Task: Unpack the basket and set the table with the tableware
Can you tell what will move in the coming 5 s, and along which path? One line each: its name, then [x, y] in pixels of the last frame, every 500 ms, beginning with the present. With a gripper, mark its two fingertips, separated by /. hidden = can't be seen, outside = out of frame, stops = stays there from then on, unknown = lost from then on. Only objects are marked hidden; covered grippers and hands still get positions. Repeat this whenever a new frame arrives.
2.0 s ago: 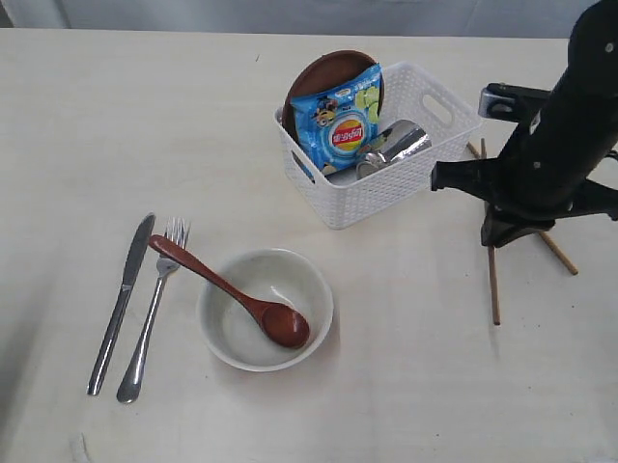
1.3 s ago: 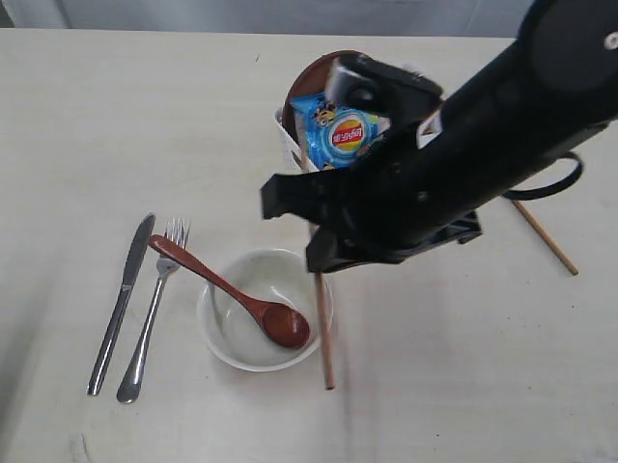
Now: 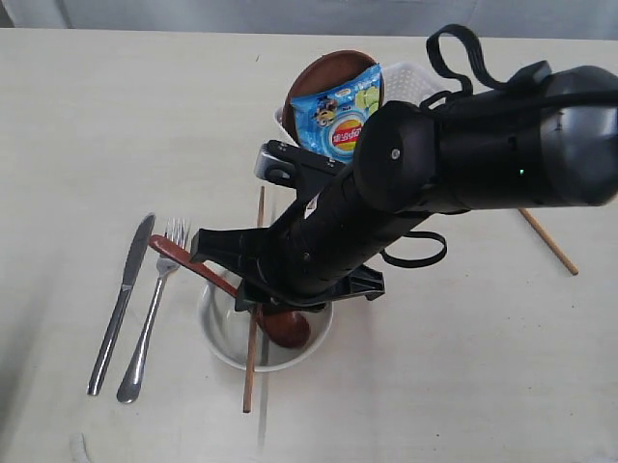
wooden chopstick: [522, 208] [522, 208] [522, 208] [522, 208] [535, 212] [550, 217] [478, 239] [349, 273] [273, 268] [274, 273] [273, 286]
robot's right gripper: [241, 300]/[268, 305] [224, 285]/[267, 290] [372, 164]/[415, 164] [535, 200]/[574, 195] [501, 202]/[532, 192] [523, 207]/[527, 205] [544, 153]/[550, 154] [343, 228]/[349, 229] [272, 252]/[278, 254] [274, 246]/[280, 248] [275, 266]/[280, 267]

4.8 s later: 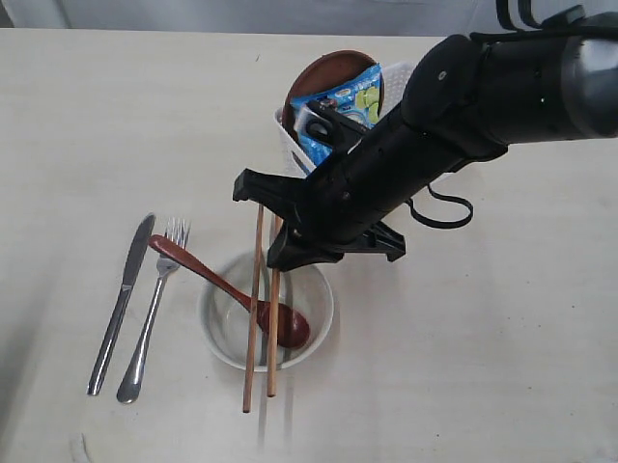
wooden chopstick: [275, 286] [270, 286] [265, 290] [262, 296] [259, 297] [257, 298] stops
robot's right gripper: [275, 259]/[281, 261] [269, 272]/[275, 274] [266, 273]/[271, 275] [254, 274]/[282, 281] [231, 276]/[274, 281] [223, 283]/[266, 287] [220, 281]/[263, 286] [244, 126]/[287, 139] [387, 110]/[433, 100] [368, 135]/[409, 119] [389, 113]/[433, 104]

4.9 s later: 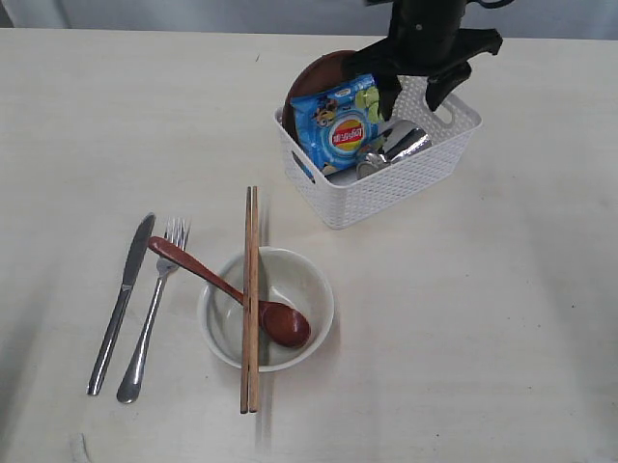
steel cup: [394, 151] [396, 153] [399, 155] [404, 155] [409, 155] [407, 156] [404, 156] [401, 156] [402, 157] stops
white plastic basket: [380, 145] [381, 145] [382, 145] [389, 145] [397, 146] stops
brown wooden plate: [333, 100] [334, 100] [336, 100] [343, 100] [351, 99] stops
blue chip bag: [338, 122] [339, 122] [341, 122] [347, 123] [353, 124] [356, 123] stops
robot's right gripper: [384, 116]/[429, 107] [401, 111]/[435, 106] [385, 131]/[416, 127] [387, 131]/[420, 130] [382, 131]/[417, 134] [408, 99]/[448, 94] [396, 141]/[432, 137] [378, 139]/[413, 139] [357, 118]/[394, 121] [407, 127]/[447, 120] [398, 146]/[434, 145]

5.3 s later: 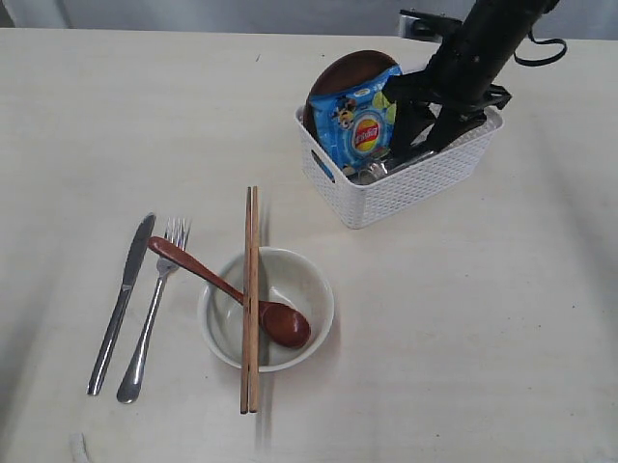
steel cup: [398, 164] [386, 165] [381, 166] [380, 165] [372, 162] [374, 164] [378, 156] stops
robot's right gripper: [391, 151]/[427, 151] [367, 137]/[401, 143] [396, 140]/[433, 140] [369, 150]/[403, 157] [325, 134]/[361, 140] [333, 171]/[349, 167] [346, 158]/[348, 157] [341, 150]/[352, 146] [359, 129]/[388, 114] [386, 136]/[418, 125] [383, 164]/[404, 157]

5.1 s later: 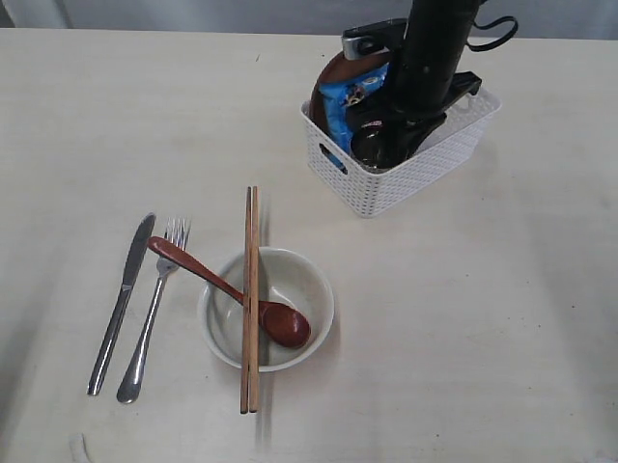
steel cup: [377, 158] [372, 133] [343, 79] [250, 84] [198, 118] [180, 142] [183, 157] [184, 154] [186, 148] stops
brown wooden plate: [355, 91] [351, 97] [353, 103] [358, 108] stops
blue chip bag: [363, 115] [370, 115] [378, 123] [379, 128] stops
robot's right gripper: [390, 161]/[398, 159] [387, 131]/[390, 130] [381, 60]/[386, 59] [258, 95]/[263, 93] [184, 110]/[189, 109] [212, 141]/[216, 140] [205, 144]/[209, 142] [189, 153]/[221, 137] [179, 123]/[212, 107] [216, 89]/[217, 88] [206, 111]/[206, 111]

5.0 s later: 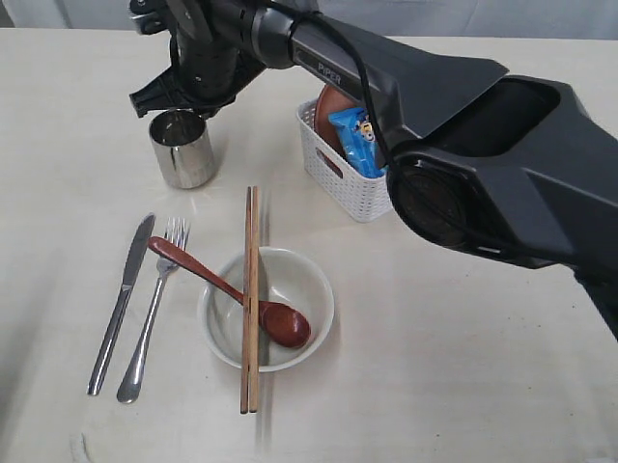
white plastic basket: [397, 138] [397, 138] [397, 138] [397, 138] [397, 138] [397, 138] [397, 138] [389, 137] [381, 136] [370, 126] [372, 114]
brown wooden plate: [359, 110] [359, 110] [359, 110] [359, 110] [359, 110] [359, 110] [359, 110] [354, 113] [350, 117] [355, 92] [420, 49]
blue chip bag: [381, 129] [381, 129] [381, 129] [381, 129] [381, 129] [381, 129] [381, 129] [386, 134] [391, 138] [350, 118] [359, 98]
robot's right gripper: [206, 111]/[206, 111] [207, 101]/[207, 101] [227, 37]/[227, 37] outside [412, 38]/[442, 40] [373, 66]/[396, 53] [367, 74]/[384, 54] [365, 81]/[383, 57] [372, 83]/[375, 79] [387, 54]/[390, 51] [457, 3]/outside

